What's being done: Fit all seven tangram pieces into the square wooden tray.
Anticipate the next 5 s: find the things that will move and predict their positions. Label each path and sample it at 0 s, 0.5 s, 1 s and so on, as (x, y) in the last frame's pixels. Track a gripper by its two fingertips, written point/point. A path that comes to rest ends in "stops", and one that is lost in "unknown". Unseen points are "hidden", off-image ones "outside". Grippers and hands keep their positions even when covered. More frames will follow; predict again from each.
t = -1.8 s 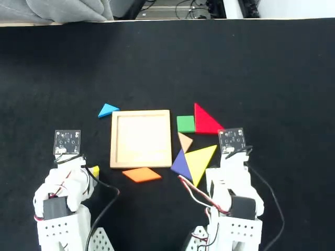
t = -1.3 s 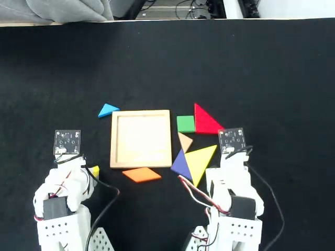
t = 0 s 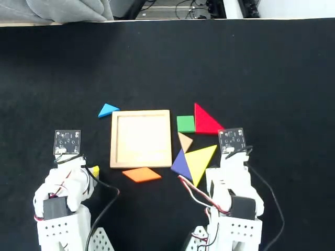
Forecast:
left gripper: (96, 169)/(74, 173) (96, 169)/(74, 173) (96, 169)/(74, 173) (96, 169)/(74, 173) (96, 169)/(74, 173) (96, 169)/(74, 173) (96, 169)/(74, 173) (96, 169)/(74, 173) (92, 142)/(67, 145) (92, 128)/(67, 131) (101, 133)/(79, 133)
right gripper: (230, 170)/(224, 170) (230, 170)/(224, 170) (230, 170)/(224, 170) (230, 170)/(224, 170) (230, 170)/(224, 170) (230, 170)/(224, 170) (230, 170)/(224, 170) (230, 170)/(224, 170) (230, 170)/(224, 170) (216, 164)/(209, 166) (224, 157)/(215, 160)

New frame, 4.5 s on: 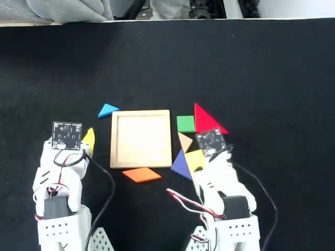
red large triangle: (206, 123) (206, 123) (206, 123) (206, 123) hidden hidden hidden hidden (199, 120) stops
green square: (186, 124) (186, 124) (186, 124) (186, 124) (186, 124) (186, 124) (186, 124) (186, 124) (176, 120) stops
left gripper: (92, 128)/(67, 131) (101, 133)/(79, 133) (110, 138)/(90, 135) (120, 143)/(102, 137) (115, 142)/(96, 138) (110, 140)/(89, 139) (105, 139)/(83, 140) stops
right gripper: (216, 164)/(209, 166) (224, 157)/(215, 160) (233, 151)/(220, 154) (242, 144)/(225, 148) (232, 135)/(216, 141) (222, 125)/(206, 134) (213, 116)/(197, 128) (210, 115)/(195, 127) (206, 112)/(192, 124) (224, 108)/(209, 120) (207, 112)/(193, 123)

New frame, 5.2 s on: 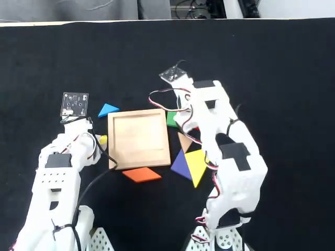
red large triangle: (199, 120) (199, 120) (200, 120) (202, 121) (208, 124) (217, 125) (225, 126) (226, 129) (226, 128) (228, 127) hidden
left gripper: (105, 139)/(83, 140) (105, 139)/(83, 140) (105, 139)/(83, 140) (105, 139)/(83, 140) (105, 139)/(83, 140) (105, 139)/(83, 140) (105, 139)/(83, 140) (105, 139)/(83, 140) (105, 139)/(83, 140) (102, 139)/(80, 140) (82, 140)/(62, 146)
right gripper: (201, 113)/(186, 124) (201, 112)/(185, 123) (199, 111)/(183, 121) (201, 110)/(186, 120) (208, 109)/(192, 117) (218, 108)/(202, 116) (226, 111)/(210, 118) (224, 121)/(208, 129) (227, 118)/(212, 126) (220, 118)/(209, 125) (190, 121)/(180, 130)

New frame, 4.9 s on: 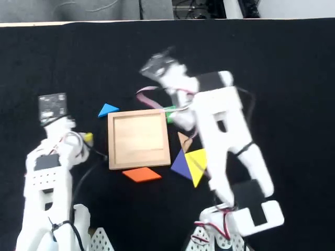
red large triangle: hidden hidden (138, 144) (134, 148) (133, 150) (131, 151) (131, 151) (125, 147) stops
left gripper: (91, 136)/(70, 141) (49, 154)/(32, 165) stops
right gripper: (198, 118)/(187, 126) (160, 134)/(152, 146) (144, 138)/(143, 152) (143, 139)/(142, 153) (152, 135)/(146, 148) (156, 133)/(146, 145) (155, 138)/(145, 150) (149, 128)/(139, 140) (135, 118)/(125, 130) (136, 113)/(126, 125) (149, 132)/(140, 144)

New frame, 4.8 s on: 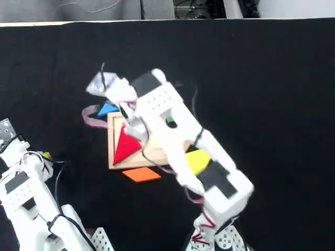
red large triangle: (126, 145) (126, 145) (121, 139) stops
yellow large triangle: (199, 162) (199, 162) (199, 162) (199, 162) (199, 162) (199, 163) (203, 173) (205, 178) stops
right gripper: (148, 126)/(138, 138) (152, 141)/(143, 153) (140, 132)/(131, 144) (169, 133)/(159, 145) (198, 133)/(186, 145) (216, 135)/(205, 146) (230, 148)/(222, 161) (219, 166)/(214, 181) (208, 173)/(206, 189) (207, 172)/(205, 188) (205, 171)/(204, 187)

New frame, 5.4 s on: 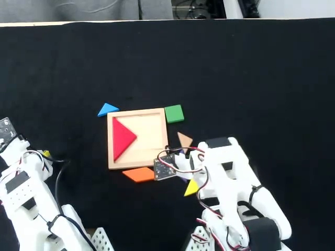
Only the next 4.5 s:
yellow large triangle: (203, 178) (202, 177) (200, 173) (183, 164) (151, 155) (143, 150) (141, 149) (140, 148) (140, 150) (138, 154)
right gripper: (204, 170)/(204, 187) (203, 170)/(203, 185) (200, 166)/(200, 180) (184, 158)/(184, 172) (152, 149)/(152, 163) (144, 144)/(144, 159) (143, 141)/(141, 156) (152, 139)/(148, 155) (160, 142)/(154, 157) (157, 157)/(151, 172)

